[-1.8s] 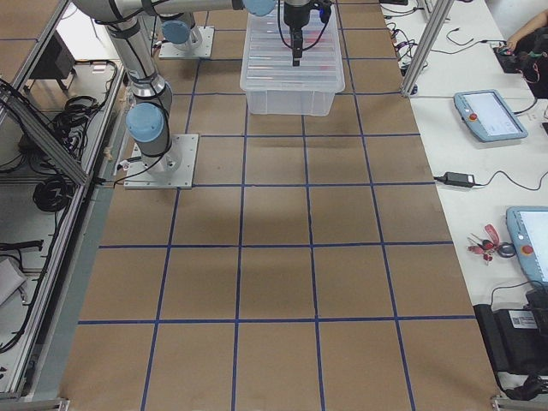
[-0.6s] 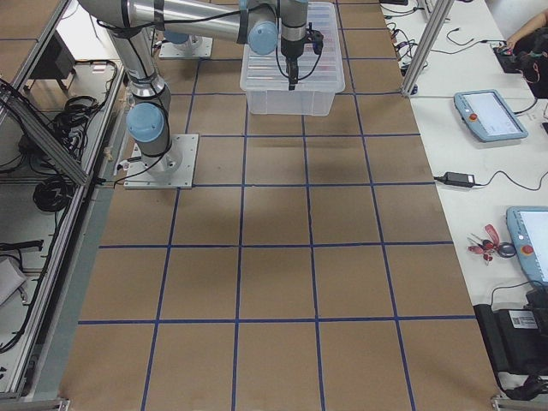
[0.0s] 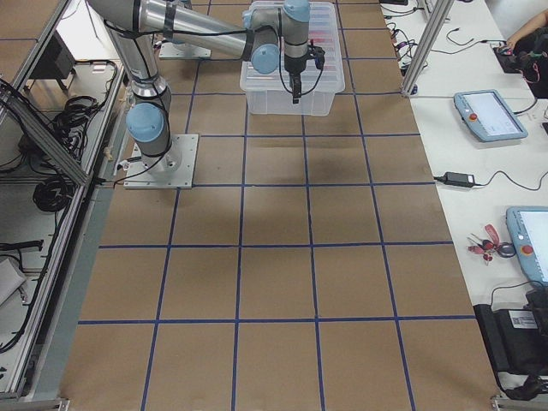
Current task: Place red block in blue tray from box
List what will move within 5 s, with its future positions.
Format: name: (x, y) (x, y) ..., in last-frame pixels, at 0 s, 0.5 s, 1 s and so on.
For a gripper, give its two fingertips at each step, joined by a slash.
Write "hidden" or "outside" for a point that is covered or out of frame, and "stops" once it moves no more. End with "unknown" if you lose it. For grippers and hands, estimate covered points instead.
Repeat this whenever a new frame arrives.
clear plastic box lid: (292, 45) (292, 54) (291, 62) (291, 69) (290, 72) stops
robot's left gripper: outside outside outside outside outside outside/(291, 8) (287, 11)/(289, 19) (287, 19)/(289, 26) (286, 26)/(288, 33) (285, 33)/(286, 41) (283, 39)/(284, 46)
robot's right gripper: (293, 88)/(295, 103) (294, 101)/(297, 116) (292, 111)/(295, 125) (291, 118)/(294, 131) (290, 121)/(293, 134) (290, 123)/(293, 136) (290, 122)/(293, 136) (295, 92)/(299, 107) (295, 54)/(299, 72) stops

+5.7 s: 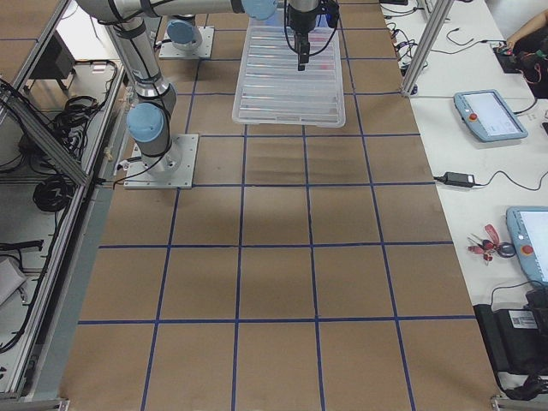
clear plastic box lid: (290, 74) (290, 74) (290, 74) (290, 74) (290, 74) (290, 74) (290, 74) (290, 74) (291, 66) (291, 55) (291, 48)
robot's left gripper: (284, 41)/(285, 44) (292, 22)/(293, 26) outside outside outside outside (296, 8)/(297, 11) (297, 15)/(298, 17) (297, 16)/(298, 20) outside/(302, 8) outside
robot's right gripper: (298, 52)/(301, 70) (297, 52)/(301, 70) (297, 52)/(301, 70) (296, 52)/(300, 70) (297, 56)/(301, 74) (297, 89)/(302, 109) (289, 126)/(294, 145) (286, 129)/(290, 148) (289, 121)/(293, 139) (290, 105)/(295, 122) (290, 96)/(295, 112)

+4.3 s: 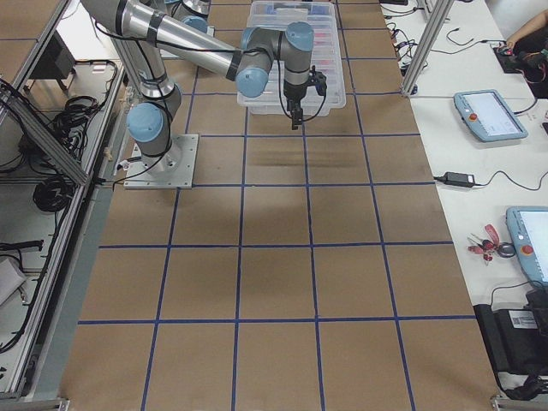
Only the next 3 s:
clear plastic box lid: (291, 59) (291, 49) (291, 47) stops
robot's left gripper: (299, 8)/(300, 15) outside outside outside outside stops
robot's right gripper: (290, 111)/(295, 129) (289, 99)/(294, 115) (291, 95)/(296, 111) (300, 77)/(305, 93) (295, 42)/(301, 57) (293, 40)/(298, 56) (294, 38)/(296, 55)

